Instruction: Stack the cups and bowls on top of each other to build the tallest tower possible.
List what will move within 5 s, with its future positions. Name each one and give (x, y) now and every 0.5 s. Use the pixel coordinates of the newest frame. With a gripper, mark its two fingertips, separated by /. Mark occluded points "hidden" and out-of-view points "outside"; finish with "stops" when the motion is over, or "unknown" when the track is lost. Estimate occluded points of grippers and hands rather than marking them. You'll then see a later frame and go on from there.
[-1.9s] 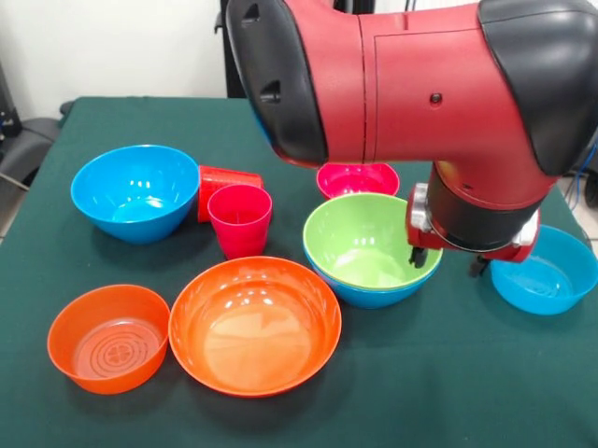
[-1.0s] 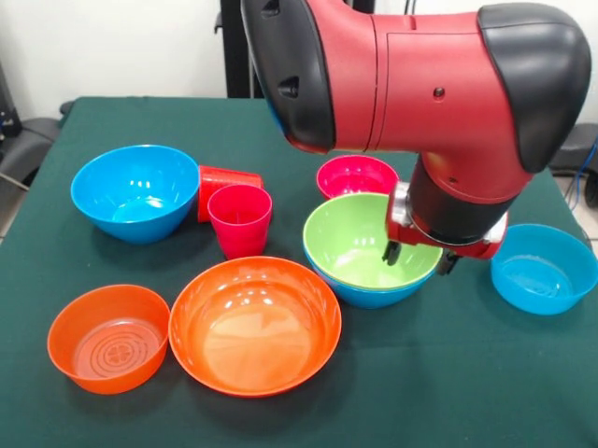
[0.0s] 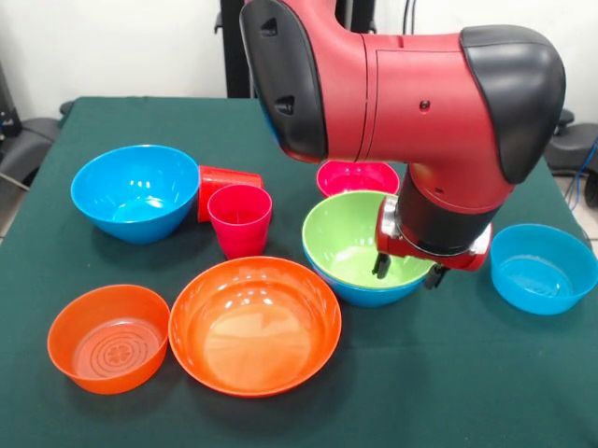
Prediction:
green bowl: (370, 243) (368, 241) (353, 247) (347, 251) (340, 247) (335, 226) (327, 217) (324, 208) (326, 182) (335, 134) (348, 85)
blue bowl: (369, 252) (367, 250) (353, 255) (346, 259) (339, 255) (336, 237) (331, 234) (330, 226) (331, 202) (339, 155) (351, 109)
large orange bowl: (255, 327) (255, 327) (242, 345) (236, 353) stops
small orange bowl: (109, 339) (109, 339) (97, 342) (93, 343) stops
gripper: (425, 287)/(388, 279) (420, 287)/(393, 281) (409, 281)/(408, 281) (409, 285)/(409, 285) (407, 271)/(406, 271) (404, 227)/(403, 227) (399, 215)/(398, 215) (394, 217)/(393, 217) (395, 182)/(394, 181) (404, 138)/(403, 138) (418, 76)/(417, 76)

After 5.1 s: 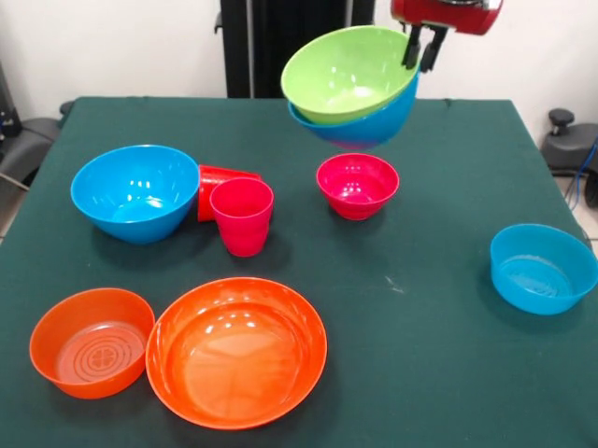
green bowl: (350, 76) (362, 80) (365, 85) (360, 91) (353, 97) (344, 106) (340, 134) (337, 144) (344, 145) (357, 149) (362, 150)
blue bowl: (353, 100) (365, 103) (368, 107) (364, 113) (357, 119) (348, 128) (343, 154) (338, 156) (344, 155) (357, 157) (361, 159)
gripper: (420, 70)/(419, 70) (428, 68)/(427, 68) (431, 79)/(431, 79) (427, 87)/(426, 87) (418, 92)/(417, 92) (408, 103)/(408, 103) (402, 130)/(402, 130) (400, 145)/(399, 145) (410, 149)/(378, 142) (414, 142)/(381, 135) (430, 103)/(394, 95)

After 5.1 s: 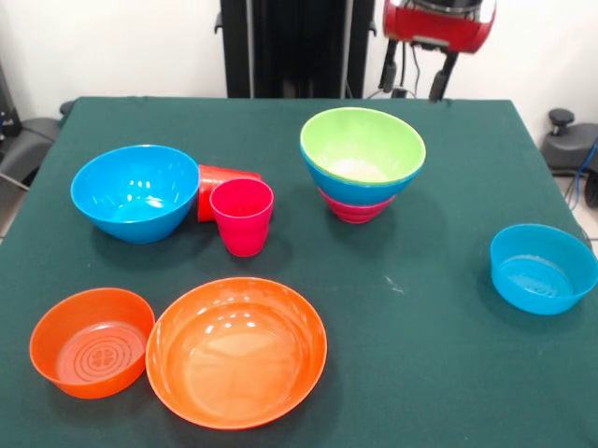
gripper: (432, 98)/(395, 91) (445, 93)/(404, 85) (440, 129)/(394, 119) (428, 160)/(378, 149) (404, 198)/(349, 184) (395, 245)/(335, 227) (412, 292)/(349, 275) (396, 326)/(334, 311) (372, 351)/(313, 337) (365, 378)/(312, 365) (352, 386)/(303, 373)

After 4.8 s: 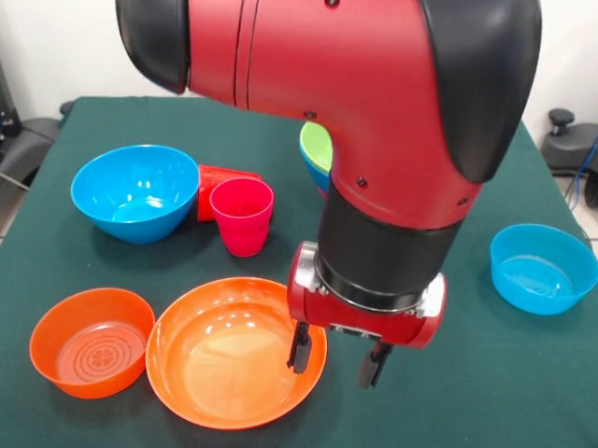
large orange bowl: (236, 353) (236, 353) (236, 353) (236, 353) (236, 353) (236, 353) (236, 353) (219, 351) (207, 344) (215, 304) (235, 187)
small orange bowl: (93, 343) (93, 343) (93, 343) (93, 343) (93, 343) (92, 343) (92, 343) (76, 342) (65, 339) stops
gripper: (361, 385)/(310, 372) (336, 384)/(288, 371) (316, 377)/(269, 363) (319, 368)/(275, 356) (339, 361)/(299, 352) (338, 362)/(300, 354) (315, 356)/(279, 348) (298, 353)/(271, 347) (281, 352)/(279, 352) (300, 306)/(300, 306) (331, 176)/(331, 176)

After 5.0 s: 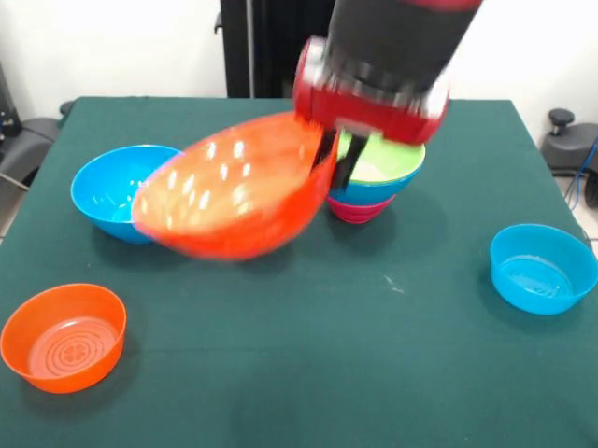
large orange bowl: (235, 187) (315, 43) (372, 14) (359, 45) (338, 84) (343, 106) (355, 118) (359, 121) (364, 122) stops
gripper: (331, 176)/(331, 176) (412, 29)/(412, 29) (454, 20)/(454, 20) (425, 55)/(425, 55) (398, 96)/(398, 96) (399, 121)/(399, 121) (408, 132)/(408, 132) (410, 130)/(410, 130) (412, 131)/(407, 128) (420, 131)/(393, 116) (421, 122)/(393, 107)

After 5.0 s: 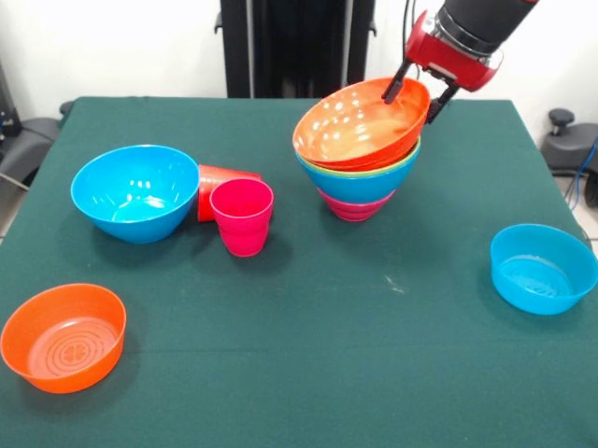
green bowl: (358, 147) (355, 147) (348, 154) (349, 158) (358, 159) stops
large orange bowl: (362, 126) (357, 126) (348, 134) (351, 140) (365, 142) stops
gripper: (421, 122)/(393, 107) (419, 113)/(389, 96) (404, 112)/(374, 96) (411, 129)/(378, 113) (433, 132)/(398, 117) (454, 115)/(417, 101) (471, 96)/(431, 82) (460, 93)/(414, 79) (365, 115)/(314, 98) (275, 147)/(224, 127) (219, 192)/(171, 173)

